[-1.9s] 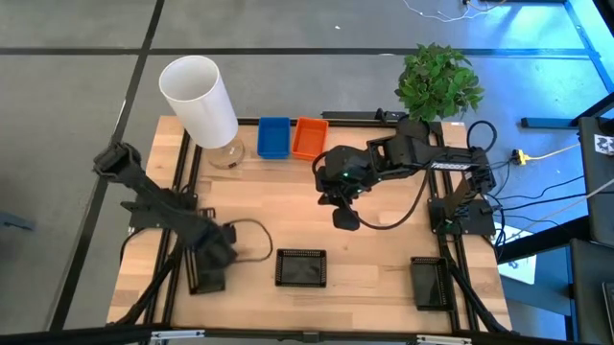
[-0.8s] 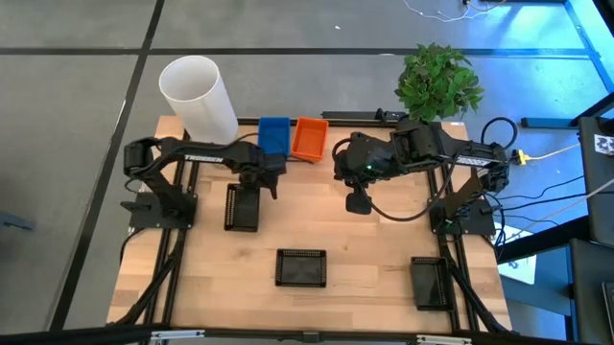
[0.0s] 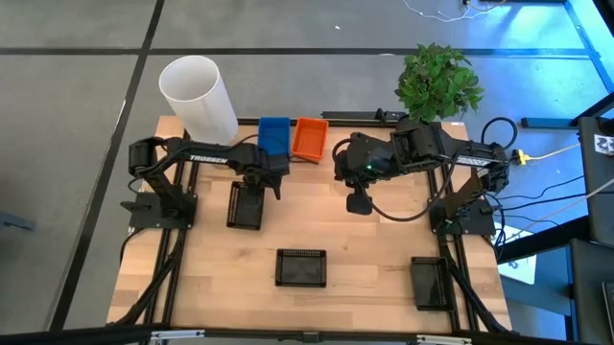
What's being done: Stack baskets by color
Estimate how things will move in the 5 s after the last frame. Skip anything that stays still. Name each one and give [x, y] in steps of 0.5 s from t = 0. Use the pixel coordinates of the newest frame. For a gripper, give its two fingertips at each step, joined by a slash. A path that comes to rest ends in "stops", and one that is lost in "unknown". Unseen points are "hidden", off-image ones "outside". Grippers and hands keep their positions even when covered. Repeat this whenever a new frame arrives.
robot's left gripper: [258, 187]/[258, 187] [263, 188]/[262, 190] [263, 185]/[262, 190] [266, 188]/[266, 194] [244, 207]/[243, 213] [231, 204]/[231, 211] [224, 203]/[224, 210] [215, 202]/[214, 209] stops
robot's right gripper: [336, 179]/[336, 179] [336, 181]/[336, 181] [336, 185]/[336, 185] [337, 200]/[337, 200] [326, 222]/[326, 222] [324, 235]/[324, 235] [323, 244]/[322, 237] [305, 251]/[304, 244] [305, 255]/[304, 248] stops

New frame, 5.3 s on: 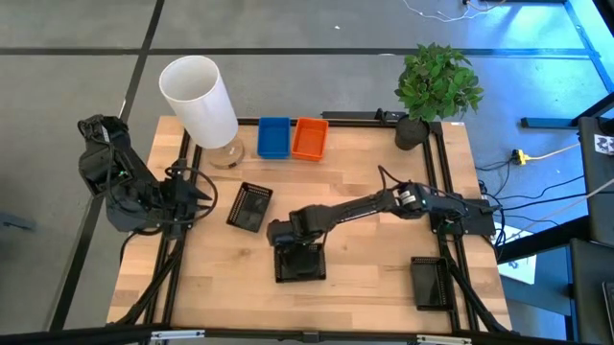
black mesh basket: [300, 263] [289, 232] [280, 204] [275, 197] [272, 194] [275, 197] [277, 199] [278, 200] [278, 200] [278, 200] [264, 205]
robot's left gripper: [212, 202]/[212, 209] [211, 205]/[210, 212] [213, 200]/[213, 207] [221, 207]/[220, 214] [236, 214]/[234, 220] [253, 218]/[250, 223] [257, 215]/[255, 221] [256, 213]/[254, 218] [259, 207]/[256, 212] [256, 212]/[256, 213] [248, 218]/[248, 218]
robot's right gripper: [296, 249]/[296, 248] [280, 224]/[280, 223] [274, 188]/[274, 188] [272, 178]/[272, 178] [271, 178]/[271, 177] [274, 182]/[274, 182] [276, 182]/[276, 182] [276, 182]/[276, 182] [276, 182]/[276, 182] [276, 184]/[276, 183] [282, 184]/[282, 182]

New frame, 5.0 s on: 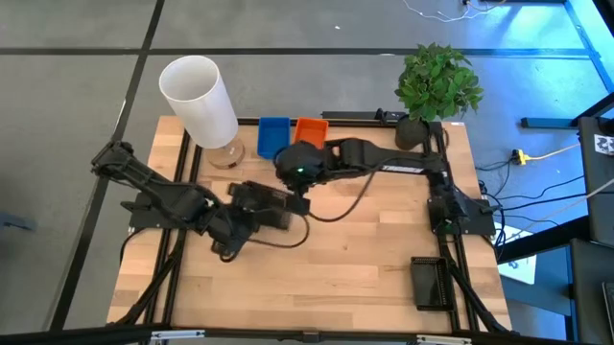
black mesh basket: [264, 205] [249, 198] [245, 202] [245, 204] [249, 205] stops
robot's left gripper: [248, 218]/[248, 218] [244, 218]/[244, 218] [249, 219]/[249, 219] [251, 219]/[252, 219] [258, 217]/[259, 218] [261, 215]/[265, 217] [256, 201]/[260, 204] [248, 193]/[251, 197] [246, 189]/[248, 193] [246, 190]/[248, 194] [244, 204]/[246, 209]
robot's right gripper: [282, 184]/[282, 182] [300, 181]/[300, 178] [317, 176]/[317, 172] [318, 177]/[318, 174] [318, 177]/[318, 174] [325, 178]/[325, 178] [362, 205]/[362, 205] [404, 237]/[404, 237] [429, 278]/[431, 277] [423, 288]/[431, 283] [414, 283]/[423, 278]

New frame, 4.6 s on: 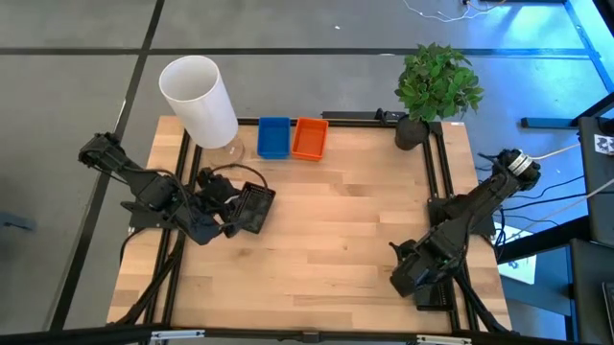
black mesh basket: [432, 284] [431, 284] [431, 285] [428, 279] [385, 249] [342, 231] [308, 222] [306, 223] [303, 223] stops
robot's left gripper: [245, 193]/[248, 197] [244, 204]/[246, 209] [244, 204]/[246, 209] [244, 204]/[246, 209] [243, 208]/[244, 213] stops
robot's right gripper: [417, 288]/[426, 283] [413, 282]/[422, 278] [409, 281]/[419, 277] [408, 273]/[409, 273] [369, 258]/[369, 258] [329, 238]/[329, 238] [310, 236]/[310, 236] [311, 240]/[310, 239] [311, 240]/[310, 239] [308, 239]/[304, 234] [298, 230]/[296, 225]

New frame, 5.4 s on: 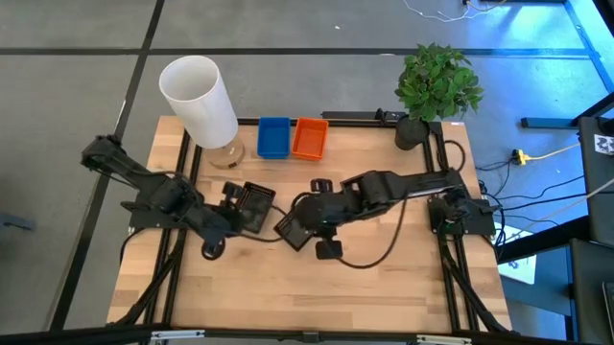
black mesh basket: [301, 224] [301, 224] [301, 224] [301, 224] [301, 224] [301, 224] [301, 224] [302, 224] [303, 221] [300, 213] [284, 203]
robot's left gripper: [247, 220]/[245, 225] [250, 226]/[250, 227] [260, 223]/[257, 229] [277, 231]/[273, 236] [286, 241]/[281, 245] [290, 238]/[286, 242] [291, 240]/[286, 244] [294, 240]/[290, 244] [294, 241]/[291, 244] [289, 236]/[289, 236] [277, 224]/[277, 224]
robot's right gripper: [307, 229]/[306, 223] [313, 228]/[312, 221] [314, 230]/[313, 223] [329, 231]/[328, 224] [337, 236]/[336, 228] [340, 235]/[339, 228] stops

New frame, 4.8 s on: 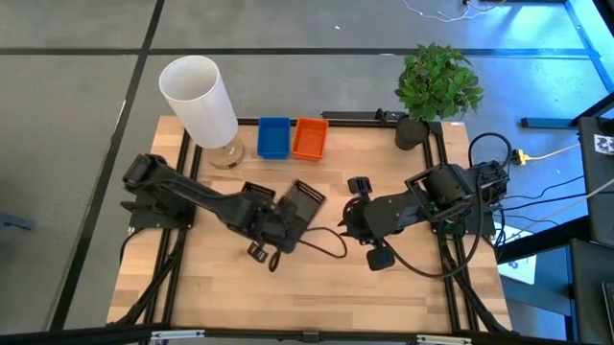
black mesh basket: [298, 208] [263, 196] [249, 206] [251, 207] [256, 205] [258, 205] [260, 201] stops
robot's left gripper: [287, 231]/[287, 231] [257, 224]/[257, 224] [243, 231]/[243, 231] [245, 237]/[245, 237] [249, 234]/[249, 234] [251, 227]/[251, 227] [252, 224]/[252, 224] [255, 221]/[253, 223] [256, 221]/[255, 224] stops

